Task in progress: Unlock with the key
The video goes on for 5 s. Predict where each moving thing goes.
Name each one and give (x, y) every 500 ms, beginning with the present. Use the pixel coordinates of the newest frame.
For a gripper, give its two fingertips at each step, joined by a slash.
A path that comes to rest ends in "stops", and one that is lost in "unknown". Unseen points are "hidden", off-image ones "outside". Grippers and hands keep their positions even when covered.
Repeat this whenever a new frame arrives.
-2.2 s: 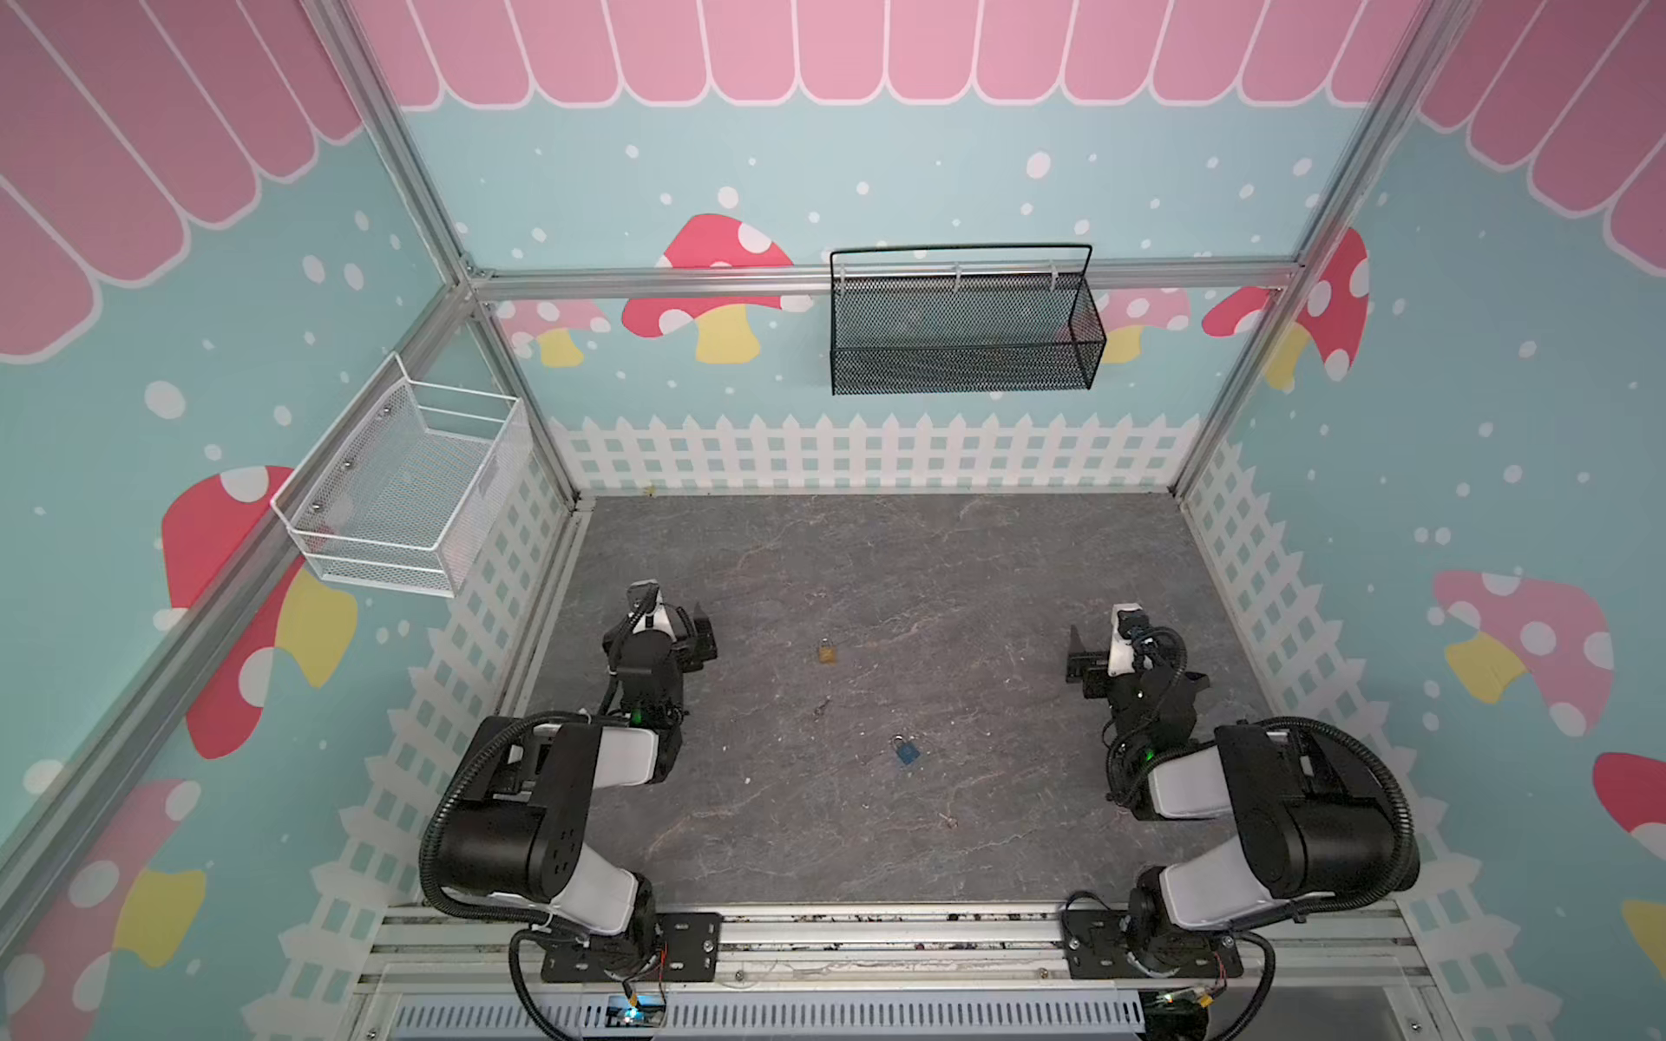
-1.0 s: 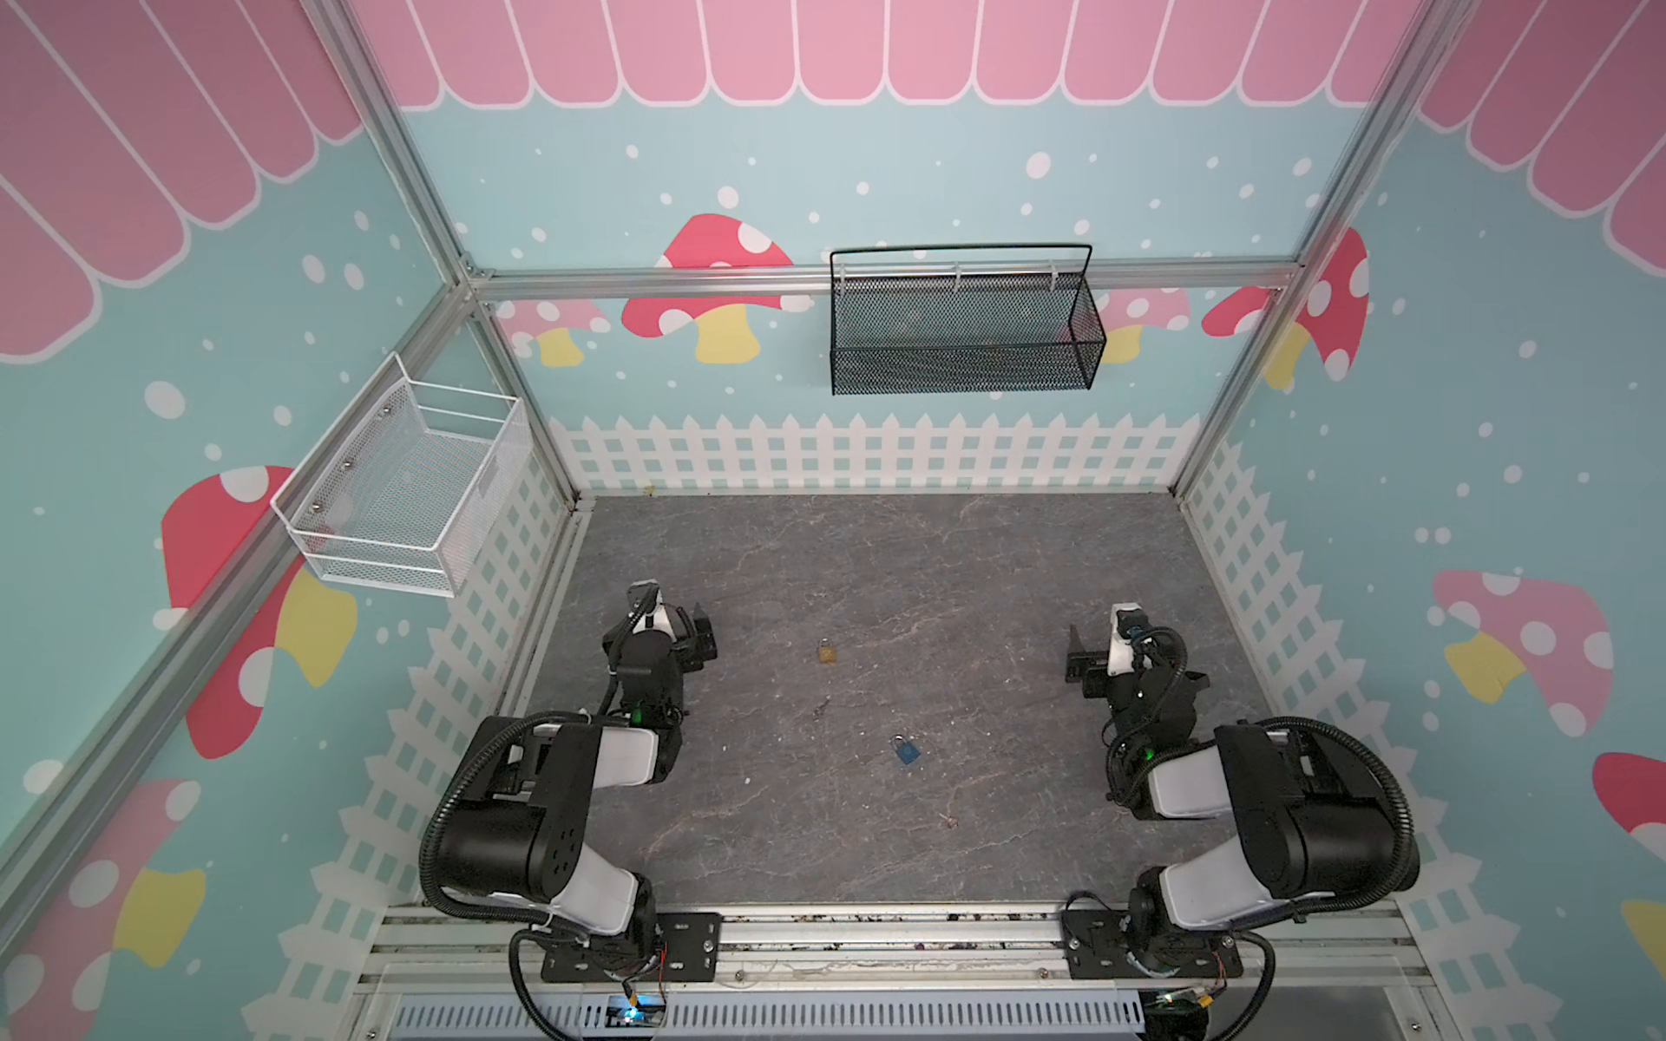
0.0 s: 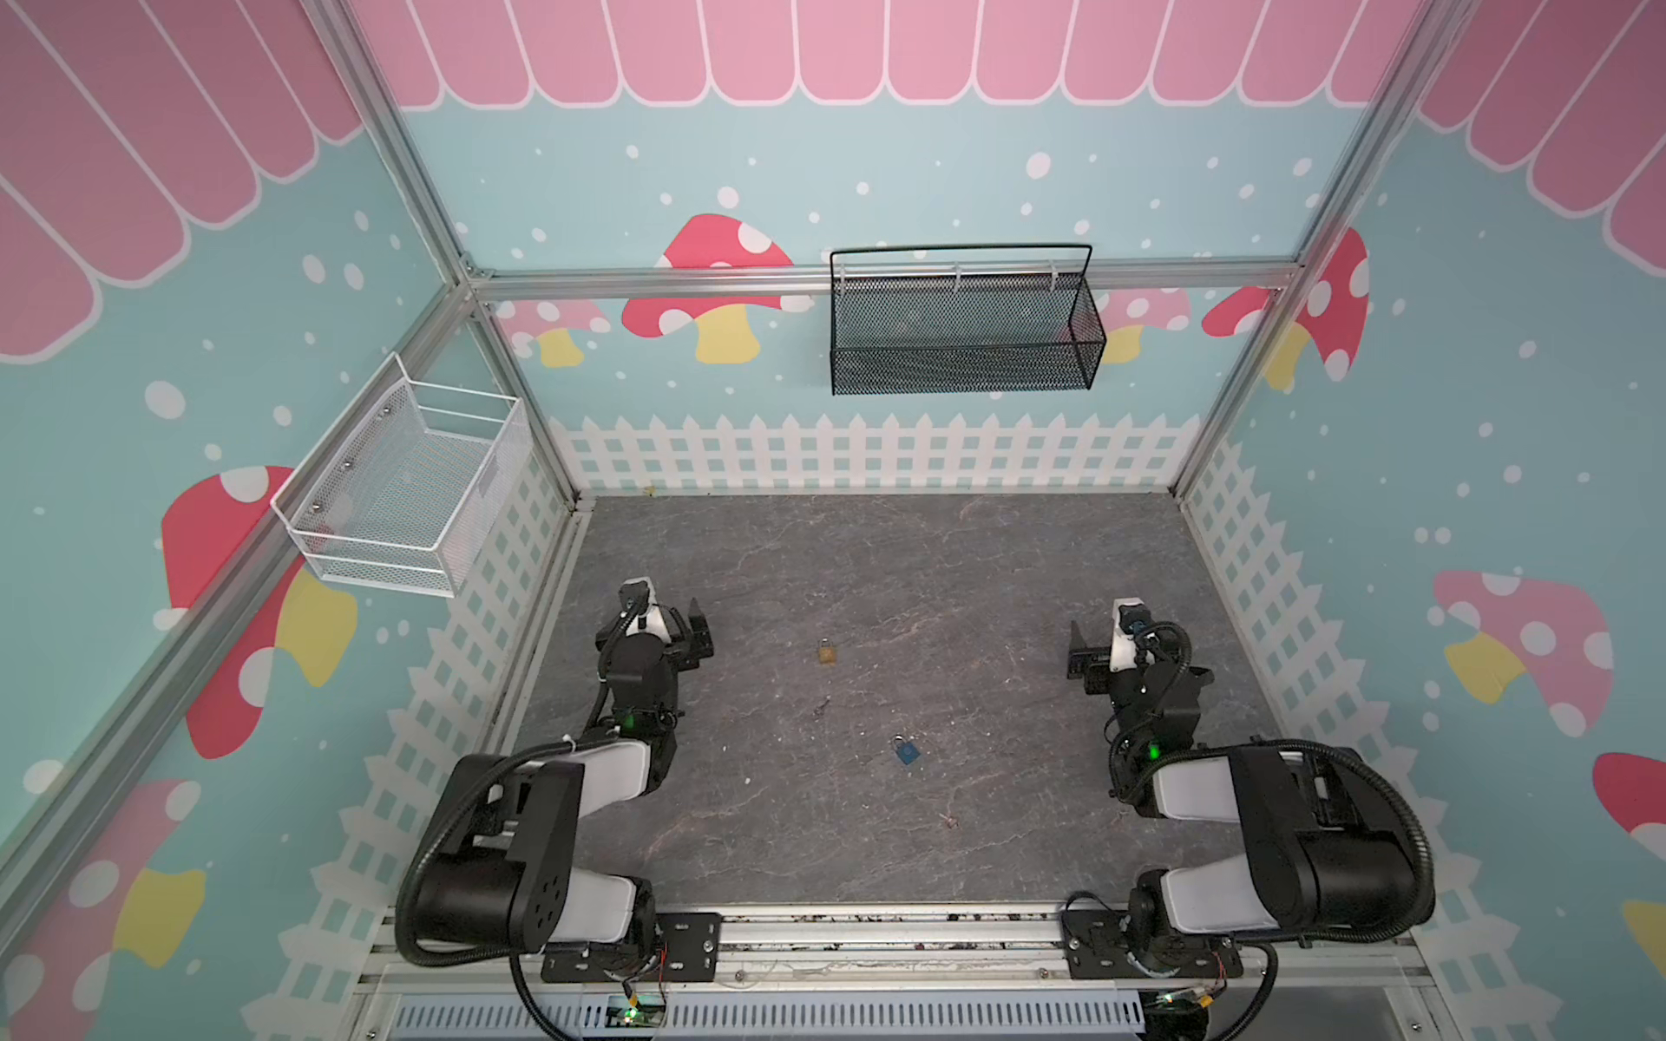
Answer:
robot's left gripper: (628, 613)/(693, 602) (608, 609)/(668, 580) (627, 637)/(675, 600) (729, 670)/(785, 652) (777, 717)/(837, 711) (788, 741)/(848, 735) stops
robot's right gripper: (1080, 620)/(1145, 620) (1107, 582)/(1167, 602) (1086, 607)/(1136, 631) (995, 631)/(1048, 639) (926, 733)/(980, 723) (925, 805)/(965, 796) (932, 826)/(962, 821) (933, 825)/(953, 823) (932, 825)/(949, 822) (946, 826)/(962, 824) (954, 829)/(967, 827)

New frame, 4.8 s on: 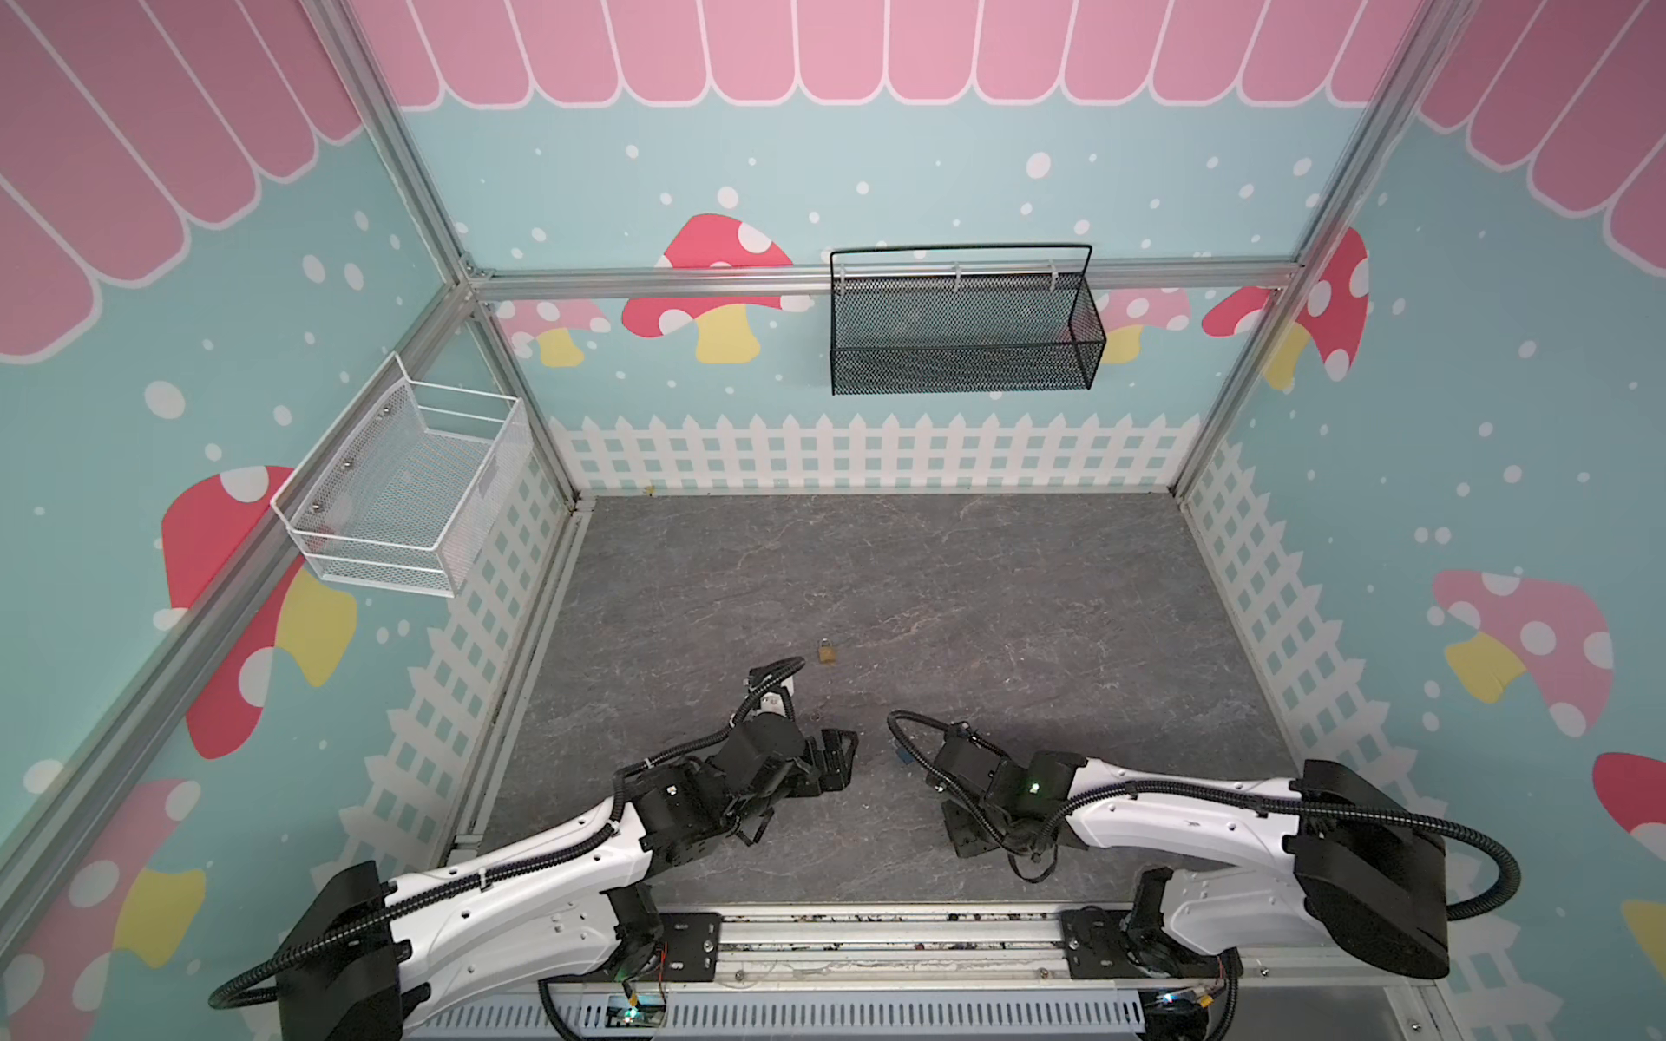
robot's left gripper: (794, 744)/(854, 739) (798, 738)/(859, 733) (799, 738)/(860, 732) (799, 737)/(860, 732) (806, 726)/(866, 718) (832, 714)/(884, 706) (883, 710)/(910, 706) (896, 703)/(910, 701) (899, 701)/(900, 701) (896, 692)/(897, 692) (901, 657)/(902, 658)
robot's right gripper: (950, 828)/(967, 826) (958, 831)/(971, 830) (948, 827)/(965, 825) (957, 828)/(963, 828) (955, 818)/(955, 818) (933, 756)/(933, 756) (908, 734)/(908, 734) (894, 726)/(894, 726) (895, 723)/(895, 723) (893, 719)/(913, 713) (916, 689)/(927, 680)

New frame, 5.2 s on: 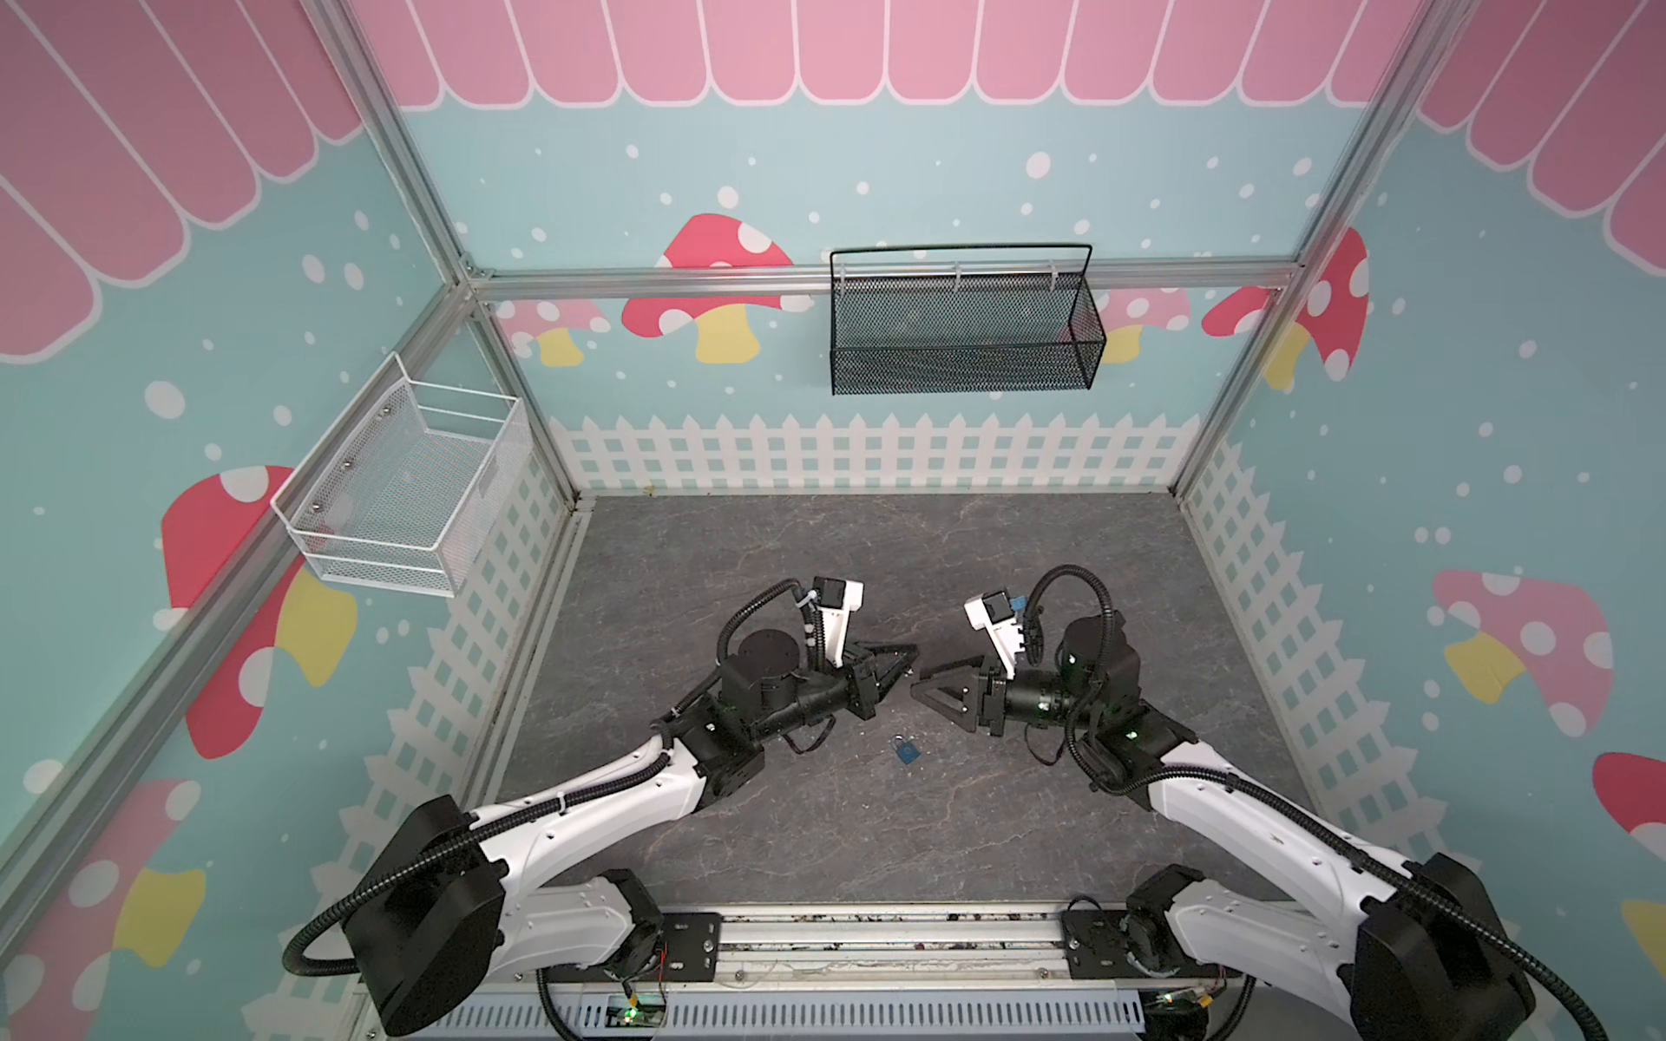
small metal key: (914, 679) (920, 668) (923, 666) (925, 666) (926, 665) (930, 664) (948, 668) (965, 671) (975, 676) hidden hidden
robot's left gripper: (916, 651)/(916, 651) (928, 650)/(929, 651) (929, 648)/(930, 649) (931, 645)/(932, 645) (934, 644)/(935, 644) (934, 642)/(935, 642) (899, 621)/(924, 631) (872, 721)/(910, 718) (900, 753)/(940, 754) (894, 757)/(933, 761) (905, 749)/(939, 753)
robot's right gripper: (913, 688)/(920, 679) (916, 673)/(918, 667) (918, 673)/(919, 668) (917, 673)/(918, 669) (918, 670)/(918, 667) (919, 667)/(919, 667) (932, 660)/(932, 660) (965, 677)/(965, 677) (979, 684)/(979, 684) stops

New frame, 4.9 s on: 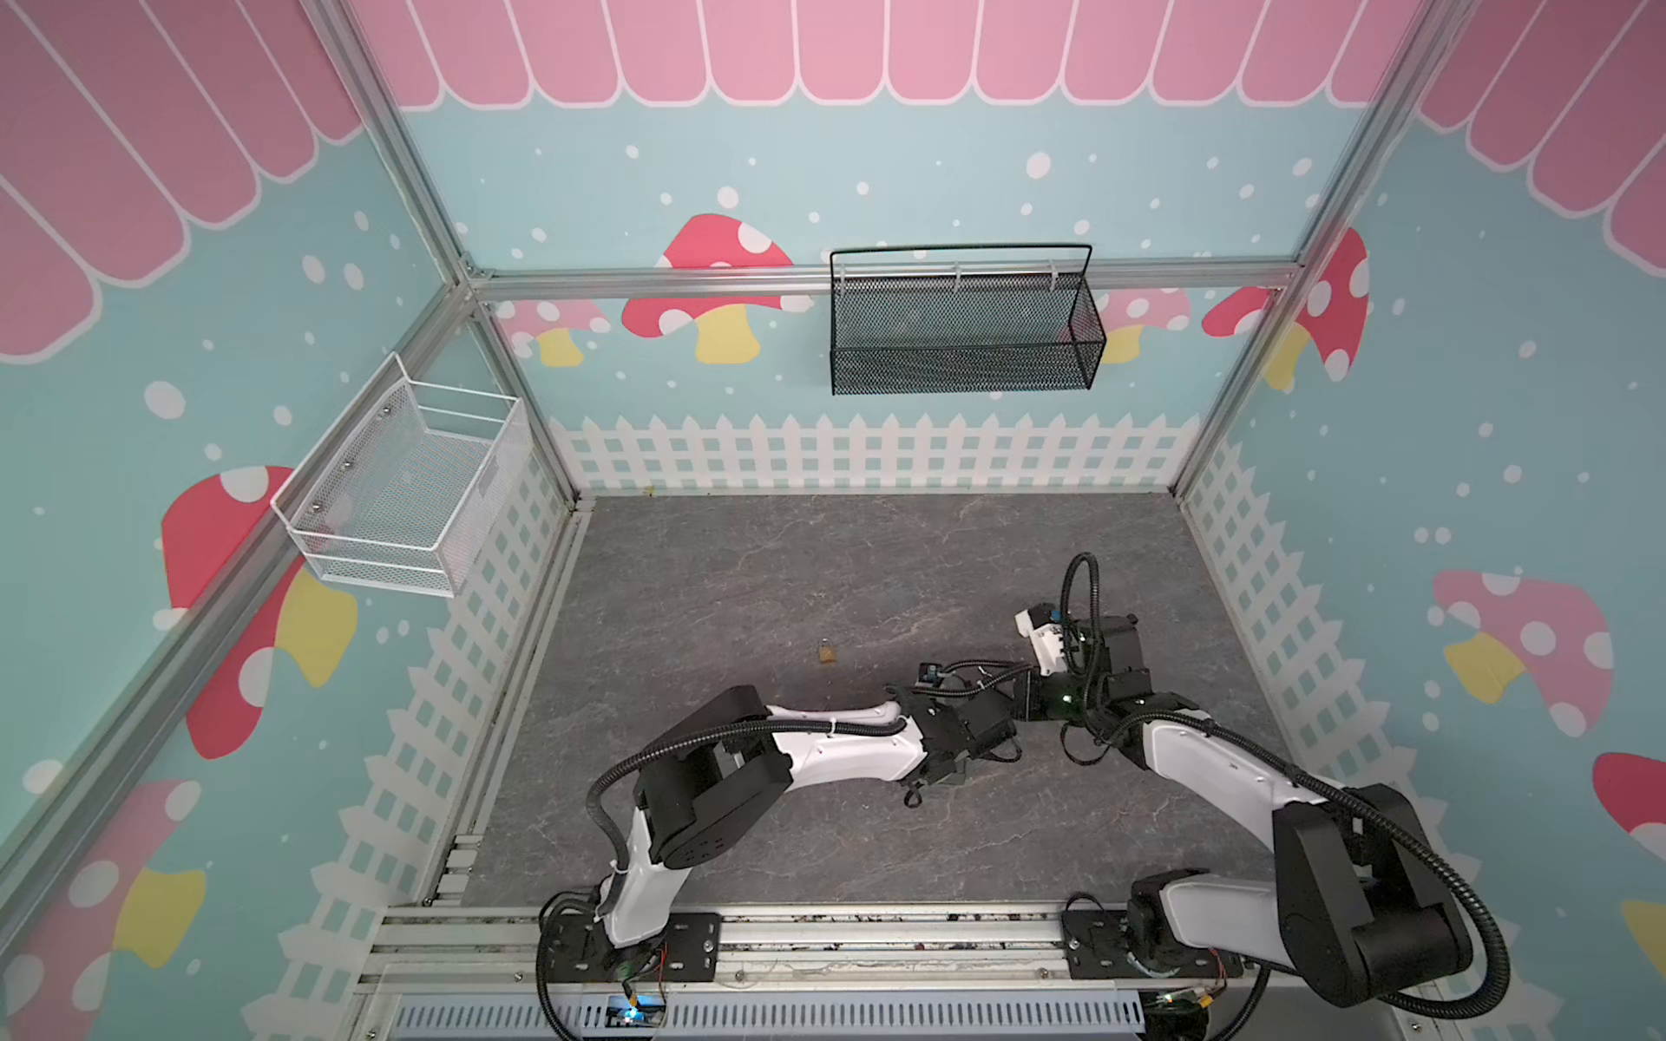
small metal key: hidden hidden hidden hidden hidden hidden hidden (962, 683) (912, 704) (895, 682) hidden
robot's left gripper: (905, 750)/(942, 754) (904, 749)/(930, 751) (889, 755)/(913, 755) (893, 756)/(913, 756) (898, 755)/(917, 755) (899, 753)/(913, 753) (887, 736)/(899, 736) (876, 663)/(888, 660) (880, 636)/(891, 633) stops
robot's right gripper: (986, 683)/(987, 683) (985, 683)/(985, 683) (983, 683)/(984, 683) (983, 683)/(983, 683) (983, 682)/(983, 682) (982, 682)/(983, 682) (985, 680)/(985, 680) (963, 700)/(963, 700) (905, 716)/(905, 717) (891, 678)/(891, 678) (892, 673)/(892, 674)

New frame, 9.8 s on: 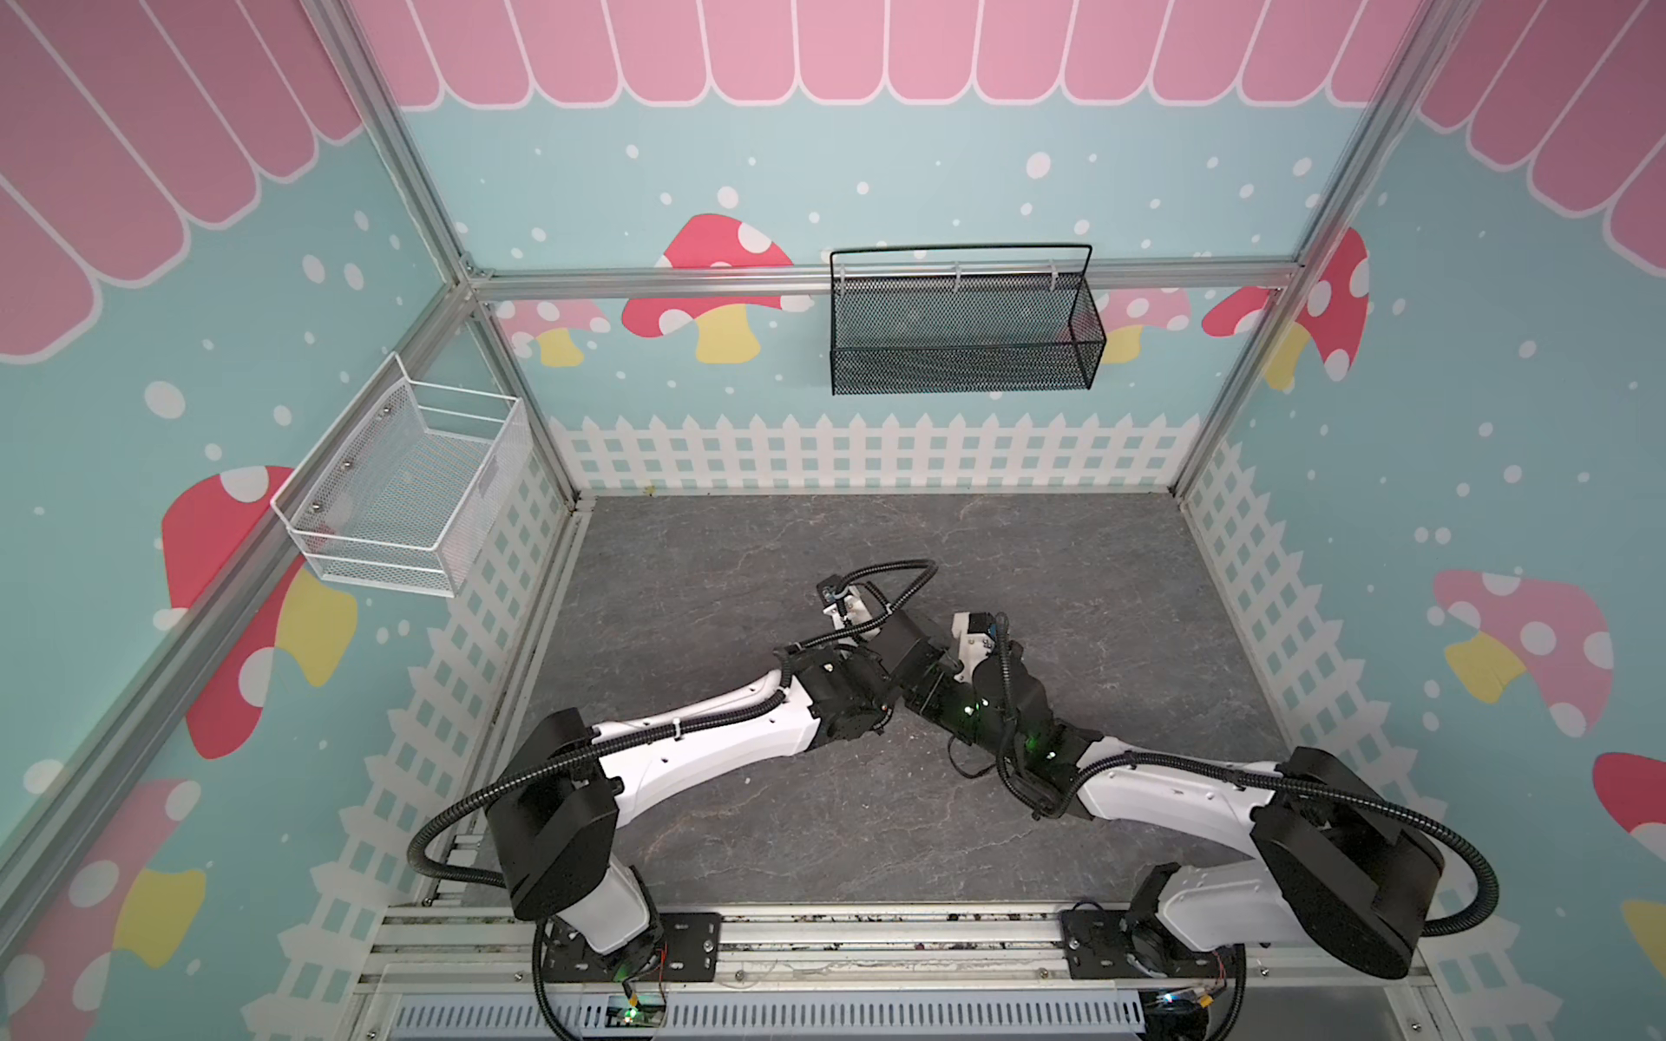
blue padlock: (940, 653) (930, 652) (921, 648) (924, 652) (914, 651) (894, 653) (886, 653) stops
robot's left gripper: (884, 643)/(894, 638) (878, 642)/(888, 637) (882, 640)/(892, 634) (889, 644)/(899, 638) (867, 648)/(877, 643) (846, 657)/(855, 651) (843, 655)/(851, 647) (837, 654)/(845, 645) stops
robot's right gripper: (891, 664)/(891, 664) (888, 664)/(888, 665) (898, 658)/(898, 658) (892, 662)/(892, 662) (885, 669)/(885, 669) (881, 679)/(881, 679) (872, 678)/(872, 678) (859, 668)/(859, 668) stops

